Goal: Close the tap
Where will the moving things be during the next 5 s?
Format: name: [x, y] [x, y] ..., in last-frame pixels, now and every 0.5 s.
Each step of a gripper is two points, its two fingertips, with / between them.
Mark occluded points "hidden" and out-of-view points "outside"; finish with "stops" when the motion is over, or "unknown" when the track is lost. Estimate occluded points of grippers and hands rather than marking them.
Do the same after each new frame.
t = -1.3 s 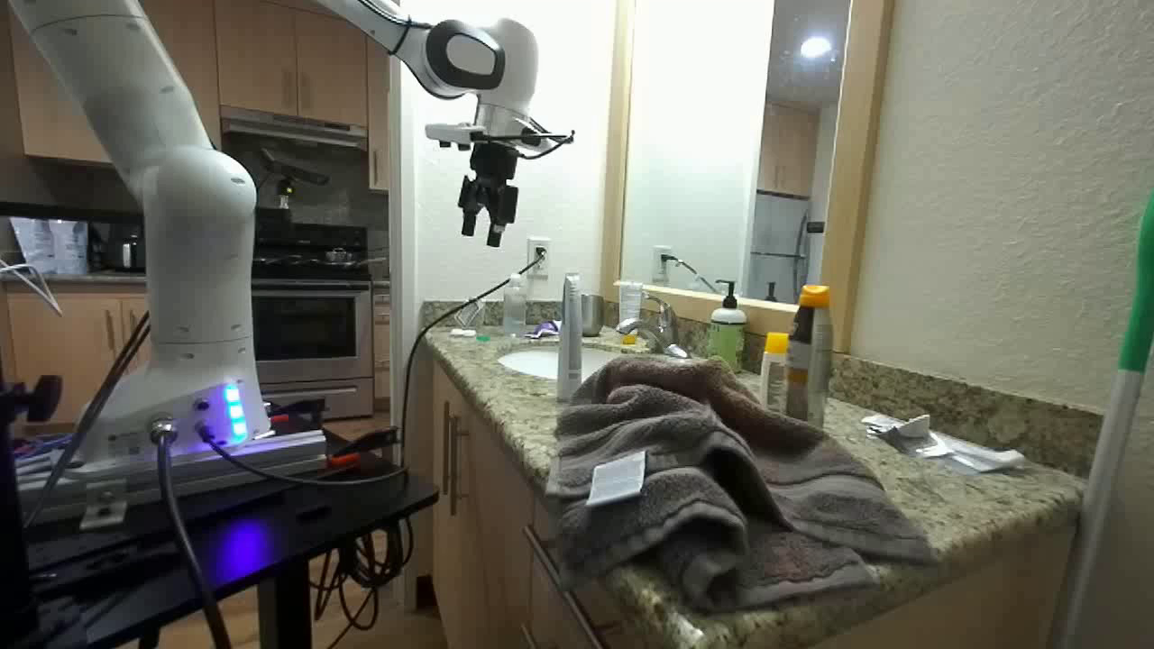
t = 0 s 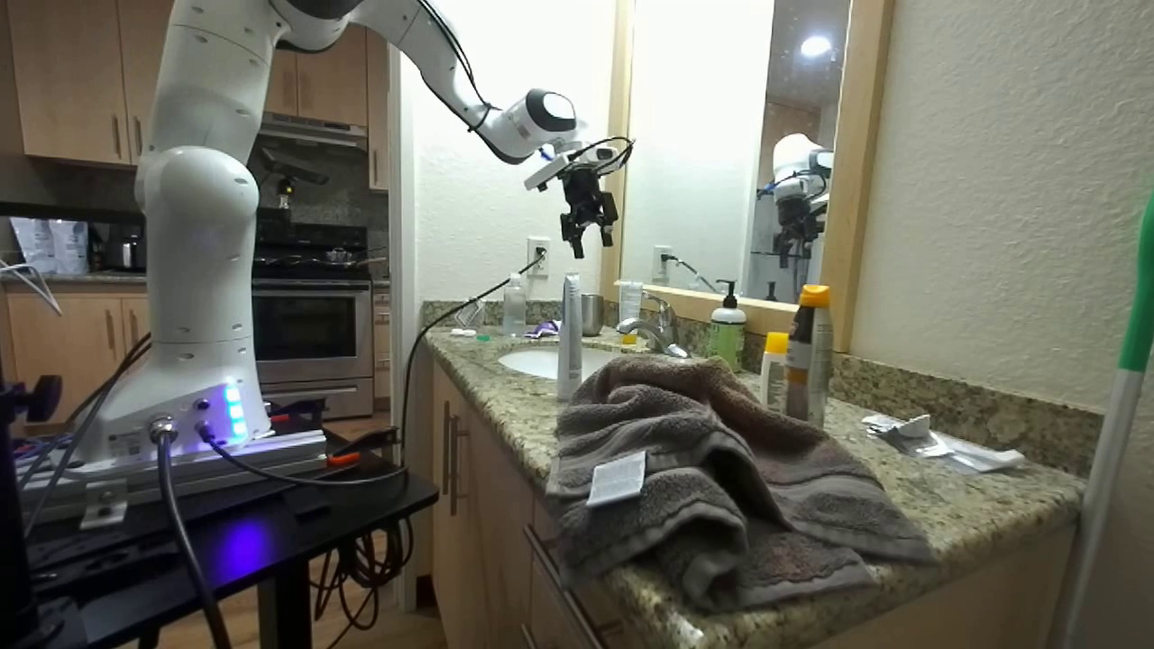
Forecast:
gripper: [608, 246]/[581, 258] [608, 246]/[581, 256] [629, 268]/[607, 269] [643, 272]/[625, 273] [650, 287]/[635, 286] [657, 291]/[646, 288] [663, 302]/[655, 299] [662, 307]/[653, 303] [638, 306]/[625, 306] [648, 294]/[635, 293] [653, 289]/[641, 287]

